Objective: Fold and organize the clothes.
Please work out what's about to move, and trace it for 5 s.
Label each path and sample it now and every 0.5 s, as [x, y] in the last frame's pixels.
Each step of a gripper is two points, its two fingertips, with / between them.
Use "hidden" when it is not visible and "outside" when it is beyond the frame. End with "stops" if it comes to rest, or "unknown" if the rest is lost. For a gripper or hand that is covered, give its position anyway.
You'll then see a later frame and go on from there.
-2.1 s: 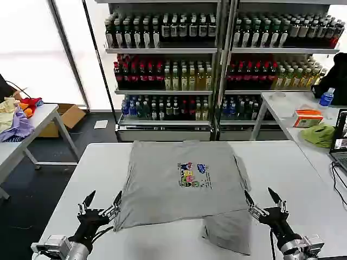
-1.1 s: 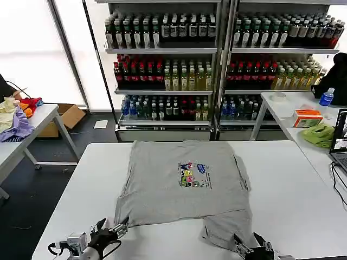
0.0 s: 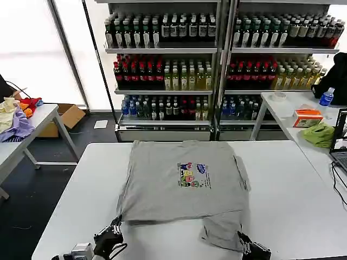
gray printed shirt: [186, 188] [181, 193] [181, 189] [181, 180] [182, 176] [182, 176] [182, 177] [182, 182] [180, 193] [178, 209] [177, 210]
robot's left gripper: [120, 215]/[120, 215] [113, 222]/[113, 222] [119, 205]/[119, 205] [117, 180]/[134, 180] [108, 177]/[125, 176] [113, 192]/[131, 191] [125, 195]/[125, 195] [123, 197]/[123, 197] [115, 216]/[115, 216] [91, 236]/[112, 234] [77, 209]/[98, 207]
robot's right gripper: [238, 230]/[238, 230] [234, 239]/[234, 239] [237, 195]/[237, 195] [225, 170]/[243, 170] [221, 168]/[237, 167] [232, 189]/[232, 189] [233, 194]/[233, 194] [234, 197]/[234, 197] [239, 215]/[239, 215] [235, 230]/[256, 226] [237, 188]/[256, 185]

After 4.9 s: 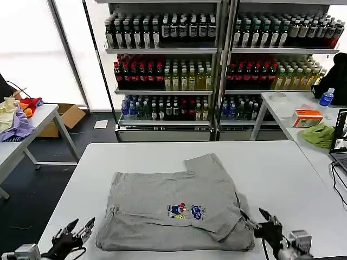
gray printed shirt: [177, 210] [177, 210] [177, 210] [177, 210] [177, 210] [177, 210] [176, 206] [175, 212] [175, 217] [177, 221] [178, 224]
robot's left gripper: [77, 215]/[98, 213] [91, 188]/[109, 189] [107, 178]/[122, 181] [116, 175]/[129, 177] [126, 177]/[126, 177] [125, 174]/[125, 174] [118, 163]/[118, 163] [110, 176]/[110, 176] [97, 205]/[116, 209] [91, 217]/[112, 219] [98, 216]/[118, 214]
robot's right gripper: [239, 196]/[258, 193] [222, 167]/[237, 164] [207, 160]/[221, 157] [206, 159]/[206, 159] [203, 160]/[203, 160] [204, 156]/[204, 156] [212, 153]/[212, 153] [227, 167]/[227, 167] [220, 200]/[237, 196] [232, 194]/[250, 190] [239, 193]/[257, 190]

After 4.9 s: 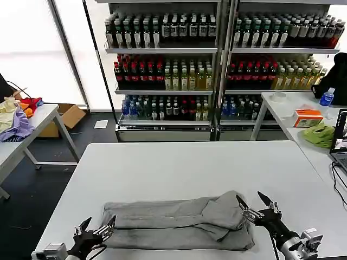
gray printed shirt: [178, 224] [178, 224] [178, 224] [143, 221] [112, 218] [117, 216] [133, 218] [133, 219] [133, 219] [137, 218] [140, 218]
robot's left gripper: [96, 217]/[116, 215] [114, 221]/[114, 221] [120, 220]/[120, 220] [100, 209]/[100, 209] [39, 200]/[39, 200] [84, 184]/[84, 184] [138, 200]/[145, 200] [143, 200]/[161, 200] [97, 184]/[117, 182] [91, 206]/[111, 204] [117, 215]/[117, 215]
robot's right gripper: [238, 193]/[256, 190] [240, 191]/[258, 188] [241, 190]/[259, 186] [238, 184]/[257, 180] [238, 182]/[256, 178] [240, 184]/[258, 180] [243, 185]/[262, 182] [243, 184]/[262, 181] [241, 184]/[260, 181] [243, 183]/[262, 182] [248, 180]/[268, 179]

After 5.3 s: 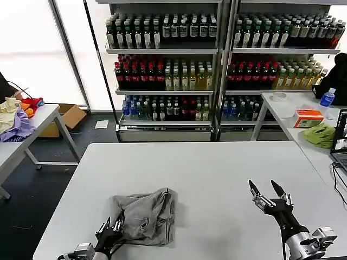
gray printed shirt: [142, 218] [129, 214] [65, 203] [70, 201] [119, 210] [146, 214] [146, 214] [143, 214] [178, 210] [198, 208] [198, 208]
robot's left gripper: [122, 215]/[122, 215] [104, 206]/[104, 205] [41, 187]/[42, 187] [59, 179]/[60, 179] [147, 210]/[164, 206] [169, 191]/[185, 185] [117, 181]/[135, 176] [83, 183]/[101, 176] [67, 185]/[84, 175] [66, 183]/[83, 174] [68, 186]/[85, 176]
robot's right gripper: [250, 179]/[269, 179] [246, 175]/[265, 175] [247, 173]/[266, 173] [251, 174]/[271, 174] [248, 179]/[268, 179] [219, 195]/[237, 194] [181, 209]/[181, 209] [170, 212]/[170, 212] [202, 203]/[202, 203] [219, 200]/[236, 196] [201, 191]/[219, 186]

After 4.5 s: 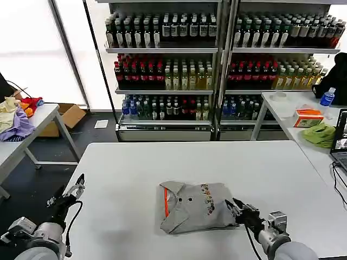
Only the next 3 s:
robot's left gripper: [66, 183]/[83, 174] [68, 186]/[85, 176] [67, 187]/[84, 177] [75, 185]/[93, 177] [86, 186]/[105, 181] [95, 185]/[115, 183] unknown
robot's right gripper: [219, 200]/[236, 196] [201, 191]/[219, 186] [182, 197]/[199, 191] [224, 173]/[243, 170] [254, 174]/[274, 172] [264, 178]/[285, 176] unknown

